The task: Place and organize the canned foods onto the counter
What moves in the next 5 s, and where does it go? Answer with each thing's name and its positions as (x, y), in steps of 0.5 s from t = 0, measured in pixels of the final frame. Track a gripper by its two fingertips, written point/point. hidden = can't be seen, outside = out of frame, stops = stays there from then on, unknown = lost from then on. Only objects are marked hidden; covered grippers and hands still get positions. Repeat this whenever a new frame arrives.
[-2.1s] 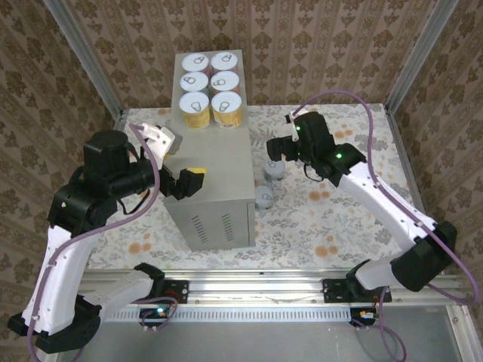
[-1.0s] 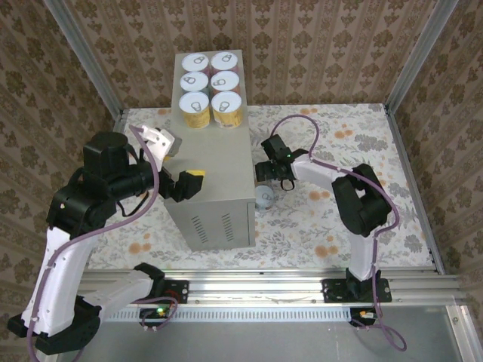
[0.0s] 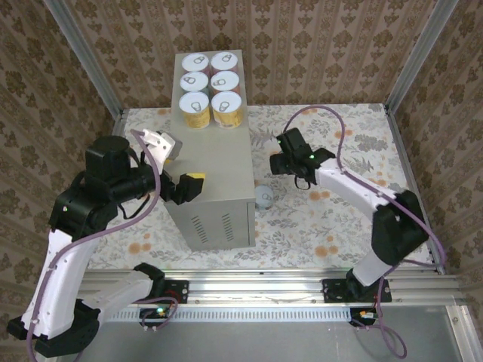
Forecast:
teal-labelled can with pull-tab lid: hidden (297, 166) (275, 171) (243, 164) (233, 163) (228, 164) (228, 164) (227, 162) (220, 157) (218, 155) (207, 155)
robot's left gripper: (179, 154)/(204, 176) (179, 154)/(203, 176) (176, 157)/(200, 181) (166, 162)/(192, 186) (164, 164)/(191, 188) (175, 160)/(199, 184) (201, 154)/(222, 180) (213, 154)/(234, 177) (196, 148)/(218, 168) (186, 150)/(212, 173) (184, 154)/(210, 176)
robot's right gripper: (278, 162)/(297, 160) (288, 170)/(310, 162) (272, 179)/(291, 163) (235, 177)/(253, 157) (216, 172)/(236, 148) (222, 167)/(250, 139) (279, 172)/(310, 147) (281, 171)/(313, 147) (266, 171)/(297, 148) (250, 155)/(281, 138) (234, 149)/(264, 132)

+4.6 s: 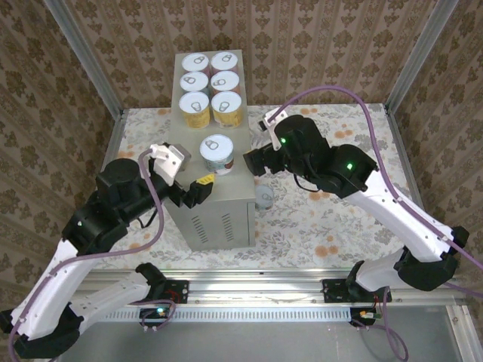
teal-labelled can with pull-tab lid: (217, 155) (204, 155) (198, 151) (194, 146) (194, 144) (194, 142) (195, 141) (195, 140) (193, 139) stops
robot's left gripper: (186, 151)/(212, 175) (182, 153)/(209, 175) (176, 142)/(205, 161) (178, 136)/(205, 152) (183, 135)/(208, 149) (187, 133)/(209, 146) (190, 131)/(212, 144) (171, 138)/(201, 155) (167, 142)/(197, 156) (166, 139)/(195, 151) (173, 138)/(200, 152)
robot's right gripper: (251, 152)/(282, 136) (229, 151)/(258, 133) (221, 153)/(250, 134) (253, 153)/(284, 135) (256, 157)/(287, 140) (257, 156)/(288, 140) (257, 156)/(289, 139) (246, 155)/(277, 138) (236, 156)/(267, 139) stops

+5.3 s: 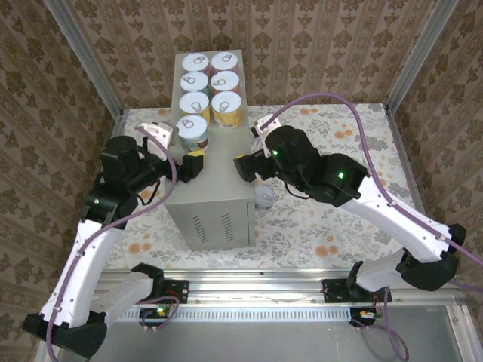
robot's left gripper: (176, 138)/(202, 152) (179, 137)/(204, 152) (182, 137)/(206, 152) (183, 135)/(208, 152) (155, 144)/(186, 156) (139, 155)/(173, 165) (154, 153)/(184, 171) (166, 151)/(191, 173) (181, 140)/(202, 161) (215, 136)/(237, 160) (237, 139)/(260, 169)
robot's right gripper: (241, 157)/(273, 140) (242, 157)/(274, 141) (243, 158)/(274, 142) (244, 157)/(275, 141) (249, 157)/(281, 141) (282, 165)/(317, 153) (294, 204)/(325, 195) (277, 221)/(303, 214) (260, 214)/(285, 208) (259, 212)/(283, 205) (259, 211)/(281, 203)

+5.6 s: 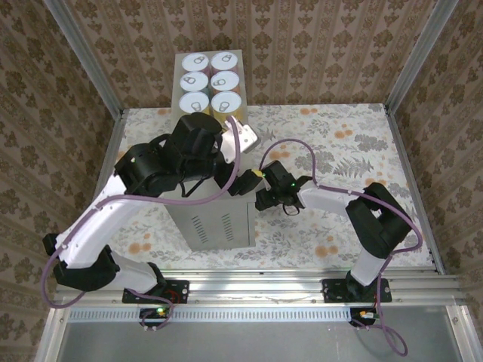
teal-labelled can with pull-tab lid: (264, 192) (266, 185) (282, 169) (289, 156) (273, 152) (246, 153) (228, 142) (227, 140) (228, 140) (227, 139) (226, 135)
robot's left gripper: (235, 144)/(258, 174) (228, 144)/(251, 175) (212, 141)/(237, 172) (192, 146)/(220, 175) (169, 157)/(199, 182) (155, 158)/(188, 181) (149, 157)/(183, 178) (147, 154)/(181, 175) (156, 153)/(188, 175) (162, 150)/(193, 173) (165, 149)/(196, 172)
robot's right gripper: (258, 199)/(275, 190) (262, 192)/(277, 184) (278, 183)/(295, 173) (290, 165)/(307, 151) (268, 167)/(283, 149) (241, 164)/(256, 145) (227, 154)/(243, 135) (225, 152)/(243, 131) (227, 160)/(248, 136) (226, 159)/(246, 141) (225, 151)/(244, 137)

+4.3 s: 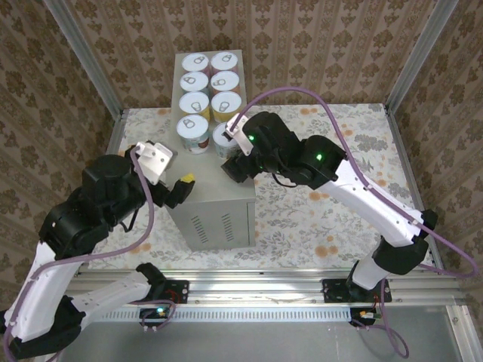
teal-labelled can with pull-tab lid: (228, 140) (225, 137) (228, 133) stops
robot's right gripper: (228, 162)/(250, 140) (224, 154)/(243, 139) (226, 149)/(245, 135) (226, 148)/(245, 135) (225, 147)/(245, 132) (232, 150)/(261, 131) (253, 146)/(284, 130) (250, 143)/(279, 128) (247, 142)/(277, 127) stops

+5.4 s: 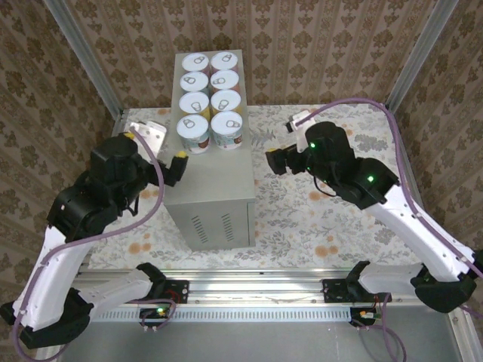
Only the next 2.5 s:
robot's left gripper: (142, 138)/(179, 153) (88, 138)/(128, 133) (105, 163)/(135, 154) (125, 180)/(151, 174) (139, 170)/(165, 167) (139, 177)/(166, 174)
robot's right gripper: (273, 149)/(304, 135) (322, 158)/(356, 154) (329, 174)/(358, 175) (331, 176)/(357, 180) (329, 166)/(355, 169) (328, 163)/(355, 166)

